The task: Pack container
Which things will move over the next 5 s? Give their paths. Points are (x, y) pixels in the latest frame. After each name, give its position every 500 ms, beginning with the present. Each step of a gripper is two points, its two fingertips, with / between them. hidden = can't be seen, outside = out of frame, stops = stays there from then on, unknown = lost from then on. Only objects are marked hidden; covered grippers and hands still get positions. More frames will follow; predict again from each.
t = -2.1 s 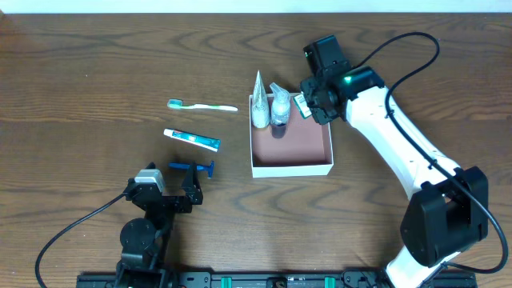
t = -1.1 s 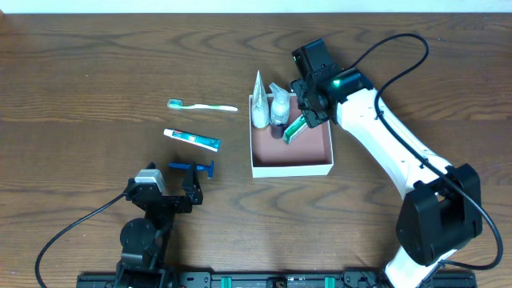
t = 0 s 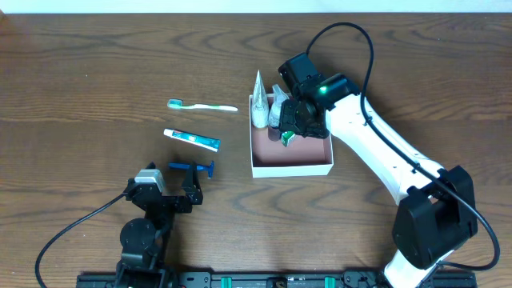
robot's left gripper: (155, 164)/(193, 163) (155, 164)/(193, 163) (155, 164)/(193, 163) (155, 164)/(193, 163) (155, 164)/(193, 163) (155, 164)/(193, 163) (155, 164)/(193, 163) (154, 167)/(192, 165) (144, 166)/(185, 155) (170, 174)/(206, 159) (177, 178)/(201, 149)
robot's right gripper: (286, 124)/(310, 129) (283, 132)/(307, 129) (282, 132)/(305, 125) (282, 138)/(303, 130) (297, 133)/(318, 127) (300, 112)/(330, 103) (372, 94)/(414, 106) (382, 96)/(423, 111) (382, 96)/(423, 112) (385, 84)/(424, 103) (425, 88)/(453, 121)

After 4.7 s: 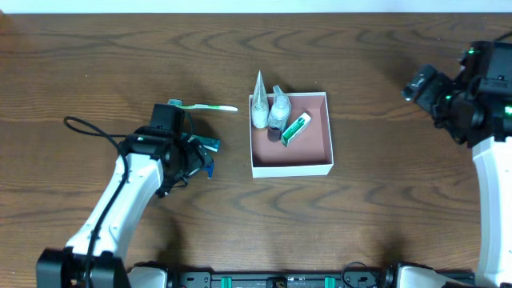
robot's left gripper: (172, 181)/(204, 160) (177, 175)/(196, 146) (178, 175)/(192, 147) (185, 186)/(199, 164) (190, 179)/(196, 170) (189, 178)/(196, 172) (190, 178)/(195, 175) (188, 163)/(193, 160) (180, 168)/(193, 159) (183, 177)/(192, 170) (187, 171)/(189, 170)
robot's right gripper: (408, 82)/(442, 110) (424, 92)/(451, 125) stops

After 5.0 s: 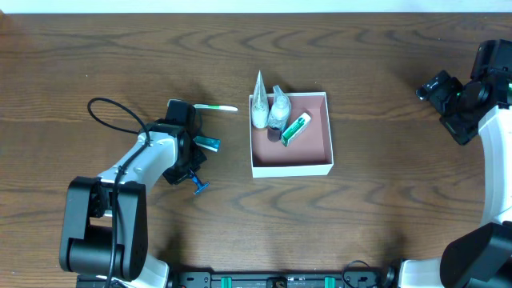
blue razor: (191, 174) (199, 169) (212, 138) (235, 143) (259, 148) (277, 153) (274, 155) stops
robot's left gripper: (187, 171)/(189, 170) (195, 166)/(196, 166) (207, 132)/(209, 131) (243, 138)/(243, 137) (270, 138)/(271, 137) (273, 142)/(283, 128) (280, 134)/(294, 124) (212, 159)/(237, 153) (187, 143)/(202, 124) (180, 142)/(193, 123) (185, 157)/(197, 139)

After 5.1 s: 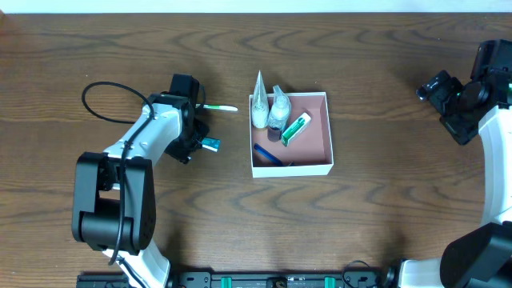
blue razor: (273, 156) (273, 156) (273, 156) (273, 156) (273, 156) hidden hidden hidden hidden (309, 158) (309, 158)
teal toothpaste tube: (192, 140) (192, 140) (190, 146) (190, 148) (190, 151) hidden hidden hidden hidden hidden hidden
robot's left gripper: (185, 156)/(197, 139) (181, 152)/(193, 135) (182, 155)/(195, 138) (185, 149)/(193, 142) (187, 152)/(192, 148) (188, 125)/(194, 122) (244, 118)/(252, 120) (282, 125)/(290, 130) (287, 121)/(296, 130) (285, 115)/(299, 133) (231, 80)/(260, 90)

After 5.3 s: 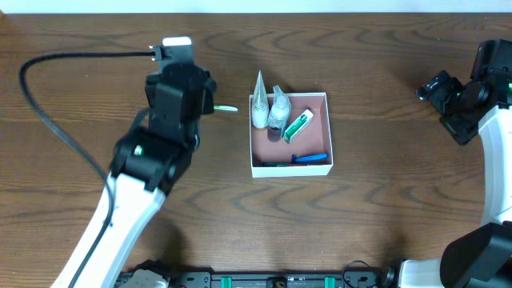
robot's left gripper: (170, 70)/(199, 68) (183, 93)/(200, 86) (190, 107)/(203, 97) (197, 112)/(208, 101) (199, 113)/(209, 101) (201, 119)/(215, 104) (202, 129)/(225, 104) (194, 135)/(211, 112) (185, 114)/(199, 90) (185, 114)/(198, 91) (188, 123)/(200, 102)

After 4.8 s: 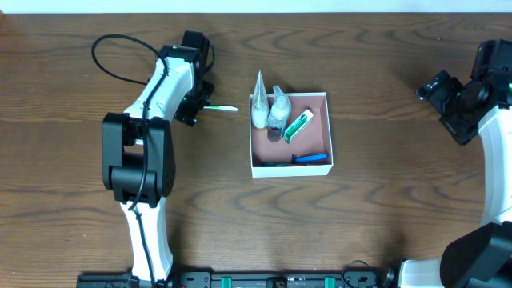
green and white toothbrush: (202, 106) (202, 111) (201, 117) (201, 123) (199, 122) (199, 108) (230, 94) (280, 86) (313, 110) (314, 126) hidden
robot's left gripper: (187, 121)/(199, 99) (192, 127)/(204, 106) (191, 142)/(205, 123) (202, 131)/(207, 125) (202, 126)/(203, 125) (202, 117)/(203, 116) (195, 82)/(197, 82) (265, 82)/(267, 82) (313, 109)/(314, 111) (298, 129)/(299, 134) (289, 121)/(292, 136)

